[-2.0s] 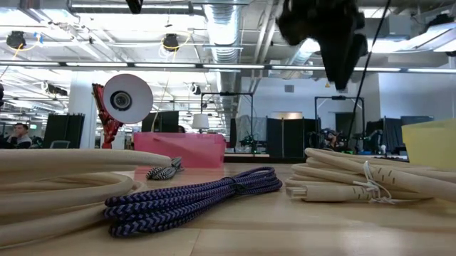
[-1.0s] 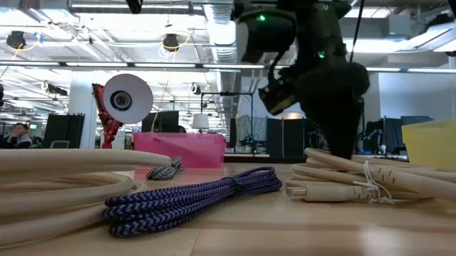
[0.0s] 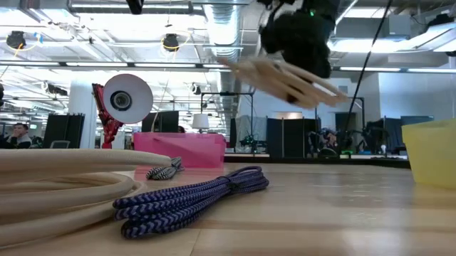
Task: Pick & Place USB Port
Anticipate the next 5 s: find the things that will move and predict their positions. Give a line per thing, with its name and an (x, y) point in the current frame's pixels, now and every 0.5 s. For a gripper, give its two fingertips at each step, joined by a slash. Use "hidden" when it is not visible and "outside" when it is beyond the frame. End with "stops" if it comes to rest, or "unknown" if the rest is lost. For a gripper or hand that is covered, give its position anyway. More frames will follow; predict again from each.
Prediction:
coiled white cable: (285, 82) (270, 71) (255, 60) (241, 50) (242, 44) (240, 41) (237, 45) (230, 60) (215, 81) (199, 102) (197, 124)
robot's left gripper: outside (205, 15)/(205, 8) (219, 26)/(220, 12) (219, 26)/(220, 12) (219, 28)/(220, 15) (219, 27)/(220, 14) (220, 20)/(220, 18) (219, 25)/(219, 24) (213, 45)/(213, 45) (196, 76)/(196, 76) (188, 85)/(192, 82)
robot's right gripper: (290, 102)/(290, 102) (258, 69)/(258, 69) (257, 68)/(257, 68) (254, 66)/(254, 66) (254, 62)/(254, 62) (248, 56)/(248, 56) (247, 56)/(248, 56) (254, 62)/(259, 65) (284, 74)/(291, 80) (299, 81)/(306, 85) (299, 81)/(306, 85)

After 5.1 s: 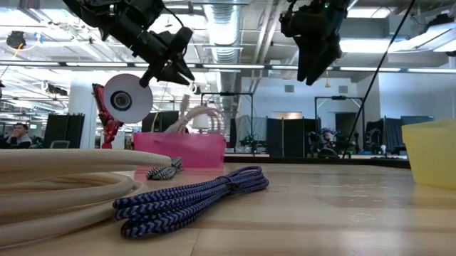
coiled white cable: (197, 127) (197, 139) stops
black-and-white braided cable: (165, 169) (165, 169) (165, 169) (165, 169) (165, 169) (165, 169) (165, 169) (165, 169) (165, 169) (169, 170) (184, 144)
robot's left gripper: (190, 83)/(194, 79) (216, 31)/(216, 27) (195, 3)/(195, 3) (197, 2)/(197, 2) (214, 27)/(214, 27) (193, 57)/(193, 57) (164, 85)/(164, 85) (166, 107)/(170, 107) (156, 143)/(178, 139) (165, 171)/(187, 164) (167, 172)/(178, 169)
robot's right gripper: (298, 81)/(306, 85) (298, 77)/(302, 83) (296, 71)/(298, 79) (303, 82)/(307, 84) (319, 92)/(317, 86) (307, 75)/(309, 77) (329, 91)/(332, 94) (324, 89)/(328, 93) stops

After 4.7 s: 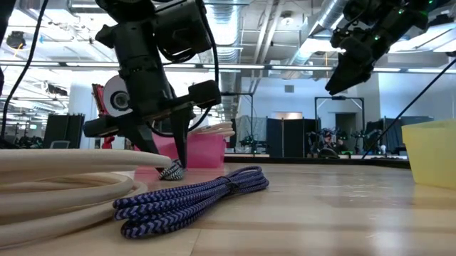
black-and-white braided cable: (171, 170) (193, 127) (215, 83) (231, 46) (227, 34) (223, 23) (221, 16) (220, 16) (220, 16) (219, 16) (259, 16)
robot's left gripper: (162, 174)/(181, 168) (171, 171)/(175, 170) (222, 135)/(223, 134) (232, 35)/(233, 34) (222, 26)/(222, 25) (219, 19)/(219, 18) (220, 18)/(220, 17) (220, 18)/(220, 17) (220, 19)/(220, 18) (219, 21)/(221, 17) (217, 24)/(221, 15)
robot's right gripper: (324, 89)/(328, 93) (324, 89)/(327, 93) (325, 90)/(328, 93) (323, 73)/(321, 86) outside/(293, 20) outside outside/(255, 10) outside/(227, 17) (220, 2)/(220, 18) (221, 10)/(221, 11) (255, 16)/(256, 16)

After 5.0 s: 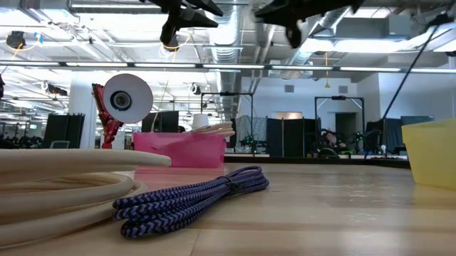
black-and-white braided cable: (259, 16) (332, 21) (383, 22) (415, 30) (441, 40) hidden hidden hidden hidden hidden hidden
robot's left gripper: (217, 24)/(221, 15) (215, 33)/(219, 25) (212, 40)/(216, 33) stops
robot's right gripper: (255, 16)/(256, 16) (320, 15)/(320, 16) (365, 17)/(365, 17) (400, 16)/(400, 17) outside outside outside outside outside outside (387, 32)/(389, 37)

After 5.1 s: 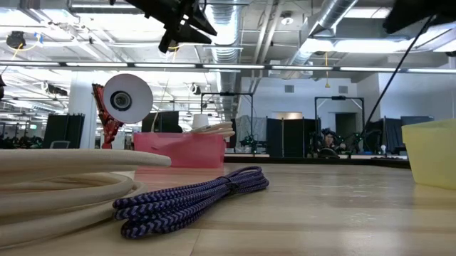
robot's left gripper: (211, 41)/(216, 34) (215, 32)/(219, 25) (218, 21)/(222, 12) (219, 9)/outside outside outside outside outside (119, 36)/(113, 28) (116, 71)/(99, 66) (93, 113)/(71, 110)
robot's right gripper: (377, 33)/(379, 37) (338, 30)/(339, 33) (314, 25)/(314, 29) (289, 19)/(289, 24) (276, 6)/(275, 11) (276, 9)/(275, 14) (276, 9)/(275, 14) (286, 22)/(284, 27) stops

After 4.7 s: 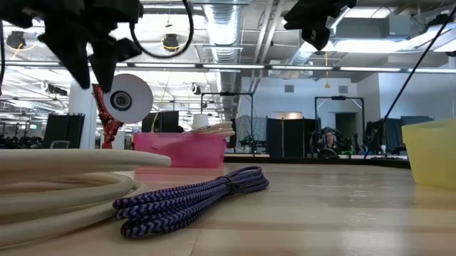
purple braided cable: (190, 201) (190, 201) (190, 201) (190, 201) (268, 211) (308, 216) stops
coiled white cable: (64, 195) (64, 195) (64, 195) (64, 195) (114, 202) (139, 206) stops
coiled white cable: hidden hidden hidden hidden (71, 154) (108, 94) (172, 38) (201, 29) (207, 51) (203, 80) (201, 110)
robot's left gripper: (107, 92)/(88, 88) (89, 124)/(64, 121) (96, 151)/(73, 151) (101, 173)/(80, 175) (99, 170)/(97, 170) (140, 95)/(139, 95) (185, 12)/(185, 11) (185, 38)/(185, 37) (194, 50)/(194, 50) (196, 82)/(196, 82) (188, 109)/(189, 109)
robot's right gripper: (285, 21)/(284, 27) (284, 26)/(284, 32) (284, 27)/(284, 32) (284, 27)/(284, 32) (284, 27)/(284, 32) (284, 26)/(284, 32) (283, 29)/(283, 34) (283, 30)/(283, 35) (283, 32)/(283, 37) (283, 32)/(283, 37) (284, 36)/(284, 40)

